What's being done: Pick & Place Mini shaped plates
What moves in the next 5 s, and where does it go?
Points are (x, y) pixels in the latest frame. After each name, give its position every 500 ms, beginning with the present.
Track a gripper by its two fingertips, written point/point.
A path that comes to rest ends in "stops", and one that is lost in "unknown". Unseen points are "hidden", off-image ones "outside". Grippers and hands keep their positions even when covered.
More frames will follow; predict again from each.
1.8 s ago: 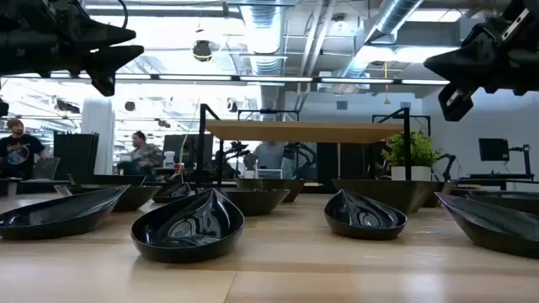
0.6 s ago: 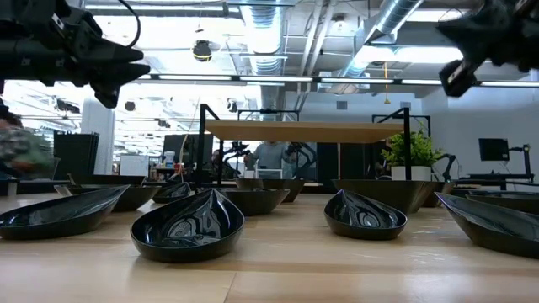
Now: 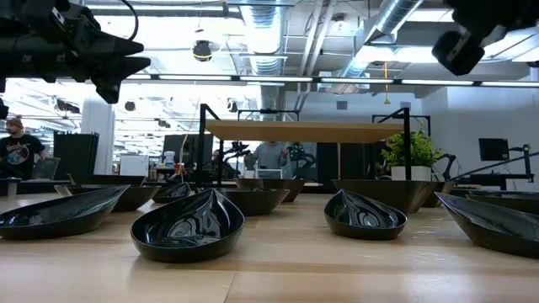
robot's left gripper: (149, 62)/(142, 51) (149, 63)/(142, 51) (149, 63)/(142, 51) (149, 63)/(142, 51) (150, 68)/(144, 57) stops
robot's right gripper: outside outside outside (493, 130)/(489, 149) (484, 160)/(485, 172) (475, 165)/(480, 176) (495, 164)/(498, 175) (476, 179)/(481, 188) (486, 186)/(491, 194) (491, 195)/(496, 203) (485, 199)/(491, 207)

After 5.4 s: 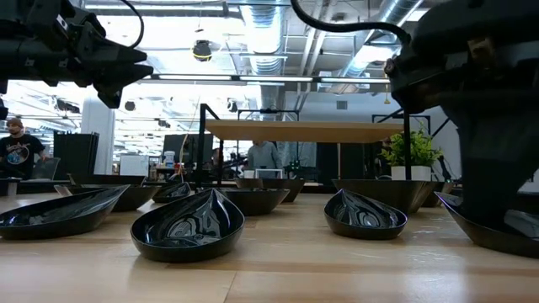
black teardrop mini plate: (500, 226) (500, 226) (499, 225) (497, 224) (495, 224) (411, 107) (361, 42) (363, 63) (360, 86) (356, 98) (358, 118)
robot's left gripper: (152, 71)/(145, 59) (152, 70)/(145, 59) (152, 68)/(145, 56) (152, 67)/(145, 56) (152, 67)/(145, 55) (152, 66)/(145, 54) (152, 64)/(145, 53) (152, 64)/(146, 52) (152, 63)/(145, 51) stops
robot's right gripper: (477, 208)/(483, 215) (477, 213)/(482, 219) (477, 222)/(483, 230) (481, 227)/(484, 229) (478, 214)/(478, 214) (395, 86)/(395, 86) (340, 49)/(340, 49) (359, 65)/(359, 65) (354, 89)/(354, 89) (354, 106)/(354, 106) (354, 121)/(354, 121)

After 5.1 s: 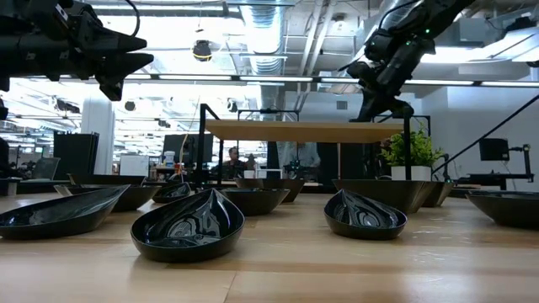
robot's right gripper: (355, 123)/(355, 123) (352, 128)/(352, 128) (352, 128)/(355, 130) (357, 112)/(360, 114) (383, 50)/(385, 55) outside outside outside/(460, 2) (435, 69)/(438, 81) (403, 132)/(417, 156) (359, 164)/(382, 185)

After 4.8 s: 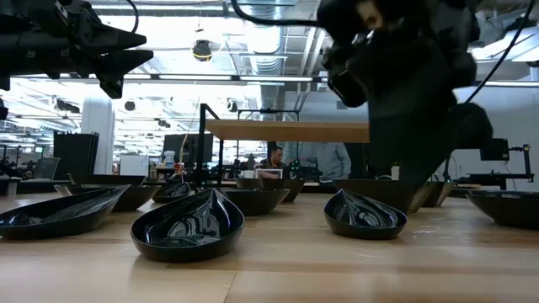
black teardrop mini plate: (365, 216) (365, 216) (364, 216) (364, 216) (375, 214) (374, 200) (371, 186) hidden hidden hidden (349, 60)
robot's right gripper: (380, 162)/(403, 188) (359, 193)/(382, 209) (360, 210)/(379, 222) (362, 213)/(376, 221) (365, 215)/(372, 219) (368, 217)/(369, 217) (351, 140)/(351, 140) outside outside outside (334, 56)/(334, 56)

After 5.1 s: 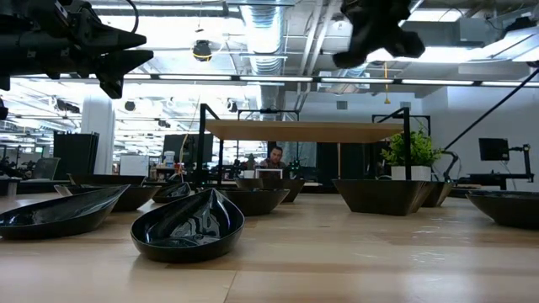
black teardrop mini plate: (349, 60) (357, 78) (358, 97) (357, 117) (359, 120) (359, 122) (359, 124) hidden hidden hidden hidden
robot's right gripper: (345, 66)/(345, 66) (362, 75)/(362, 75) (356, 104)/(356, 104) (356, 120)/(356, 120) (358, 121)/(358, 121) (356, 125)/(356, 125) (355, 125)/(356, 125) (354, 124)/(357, 125) (363, 105)/(366, 106) (358, 122)/(358, 122) (358, 126)/(358, 126)

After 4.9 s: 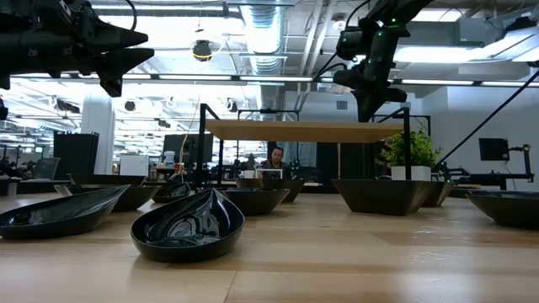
robot's left gripper: (153, 53)/(147, 41) (153, 52)/(147, 40) (150, 40)/(143, 26) outside (203, 50)/(203, 30) (206, 83)/(211, 68) (182, 155)/(193, 146) (170, 162)/(180, 154) (170, 170)/(181, 164) (169, 181)/(180, 175) (171, 189)/(180, 184)
robot's right gripper: (358, 126)/(358, 126) (347, 82)/(347, 82) (393, 16)/(393, 16) (429, 6)/(429, 6) (439, 10)/(439, 10) stops

